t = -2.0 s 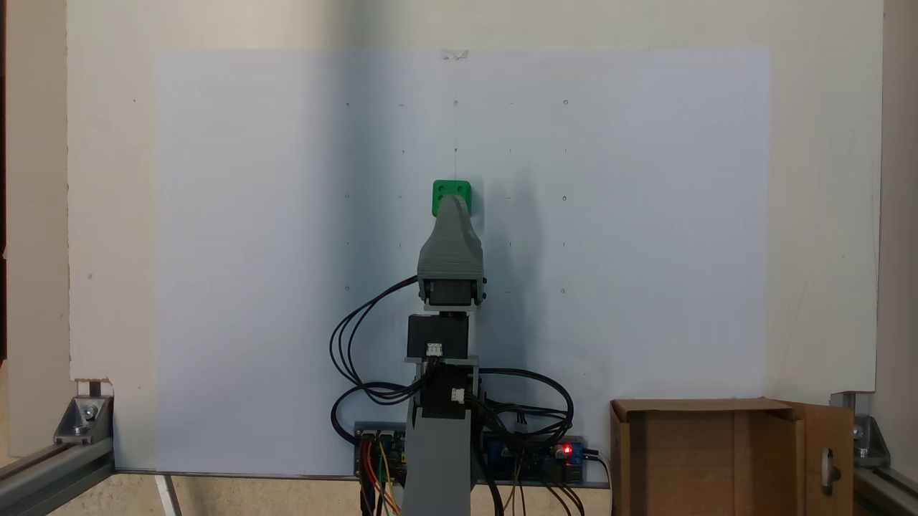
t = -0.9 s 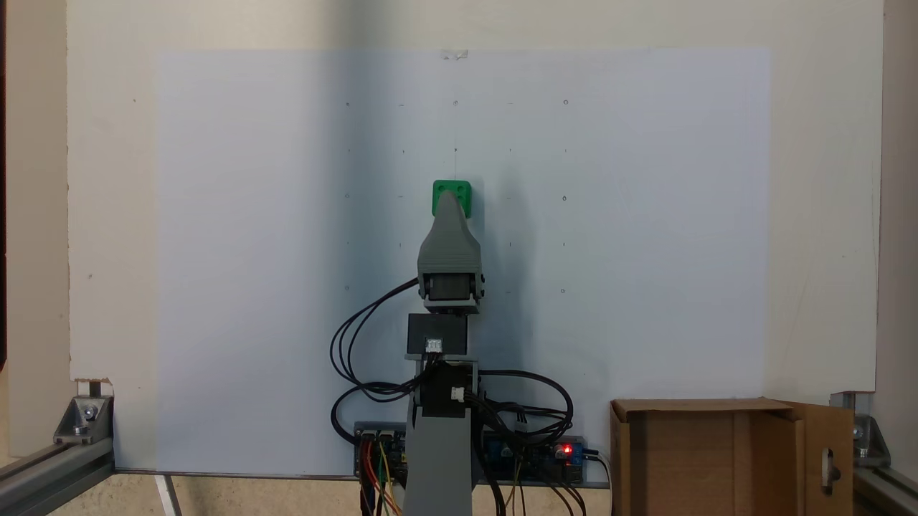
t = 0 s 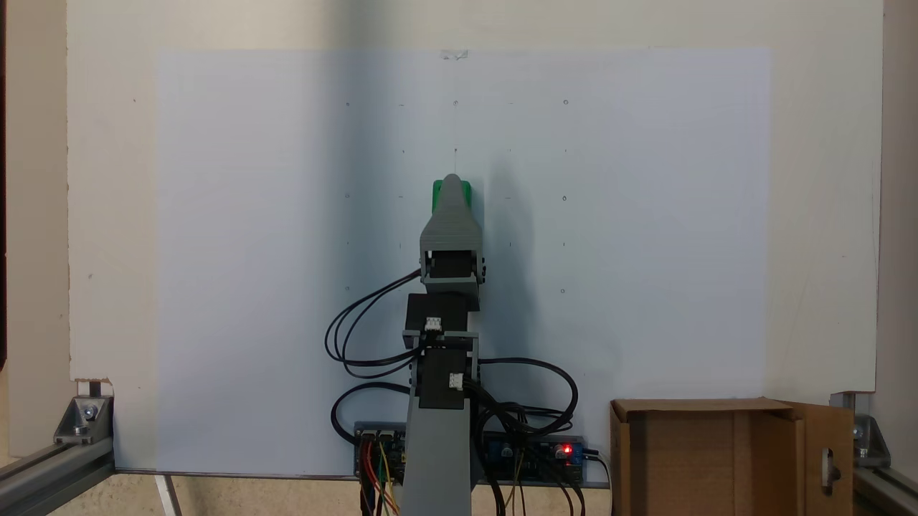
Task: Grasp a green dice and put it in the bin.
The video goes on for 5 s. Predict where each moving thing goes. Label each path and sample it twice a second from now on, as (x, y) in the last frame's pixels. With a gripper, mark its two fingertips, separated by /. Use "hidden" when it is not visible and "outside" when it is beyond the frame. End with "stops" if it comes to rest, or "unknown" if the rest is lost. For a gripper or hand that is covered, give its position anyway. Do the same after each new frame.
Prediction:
gripper: (450, 162)/(453, 196) (449, 143)/(452, 185) (449, 146)/(451, 201) (454, 179)/(452, 234) (455, 179)/(453, 233) (457, 159)/(453, 218) (460, 156)/(455, 214) (460, 157)/(456, 215) (462, 155)/(457, 211) (462, 155)/(457, 210) (459, 168)/(454, 222)

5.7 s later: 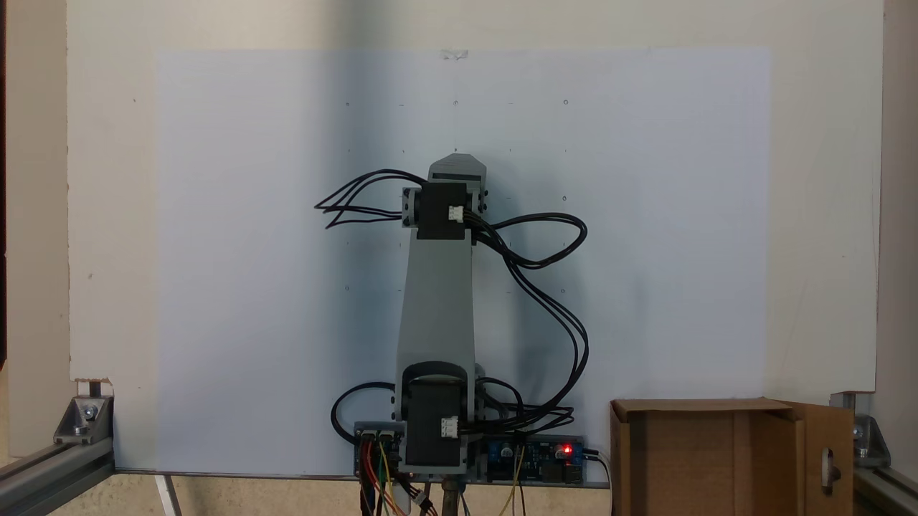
green dice: hidden hidden hidden hidden hidden hidden hidden hidden (680, 385) (682, 428) (683, 470)
gripper: (458, 162)/(454, 214) (459, 162)/(454, 213) (456, 171)/(453, 211) (457, 179)/(455, 206) (458, 196)/(455, 225) (474, 187)/(468, 218) (541, 173)/(526, 203) (667, 264)/(639, 286) (721, 425)/(684, 431) (724, 480)/(688, 480) (722, 477)/(686, 478)

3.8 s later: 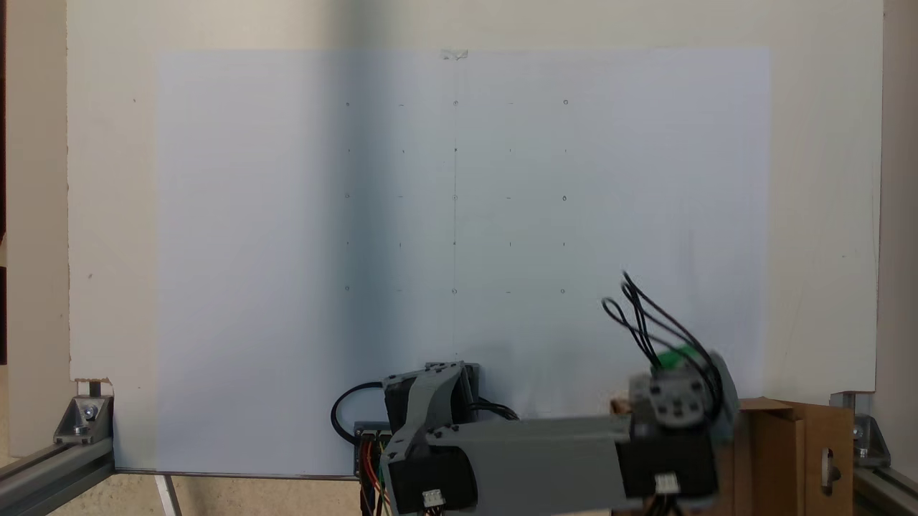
green dice: (680, 368) (681, 411) (682, 453) (683, 470) (694, 447) (699, 438) stops
gripper: (714, 364)/(679, 374) (714, 471)/(678, 473) (722, 477)/(686, 478) (722, 477)/(686, 478) (768, 480)/(694, 481) (818, 361)/(740, 386) (679, 145)/(635, 207) (470, 33)/(477, 110) (440, 30)/(453, 106) (442, 43)/(455, 116) (446, 125)/(457, 180)

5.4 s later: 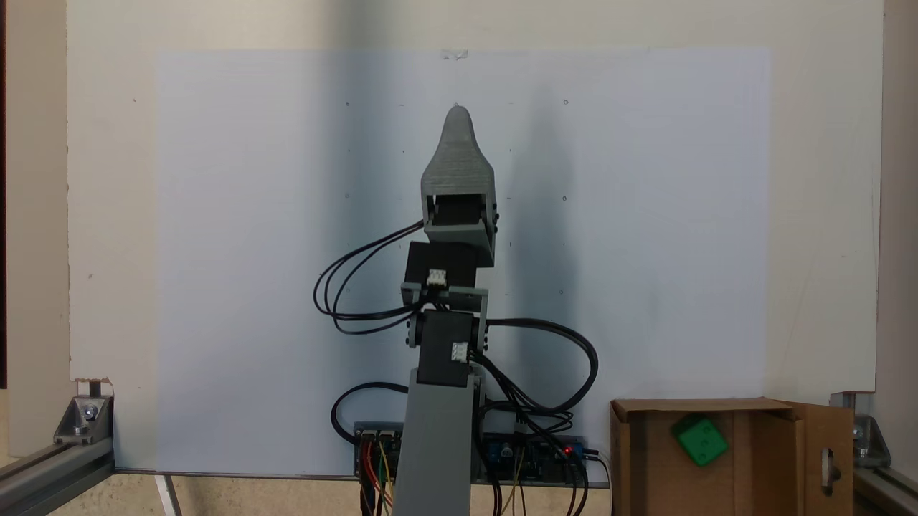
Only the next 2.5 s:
gripper: (457, 99)/(467, 146) (437, 143)/(450, 179) (429, 168)/(451, 190) (441, 191)/(451, 198) (451, 198)/(452, 202) (451, 198)/(452, 202)

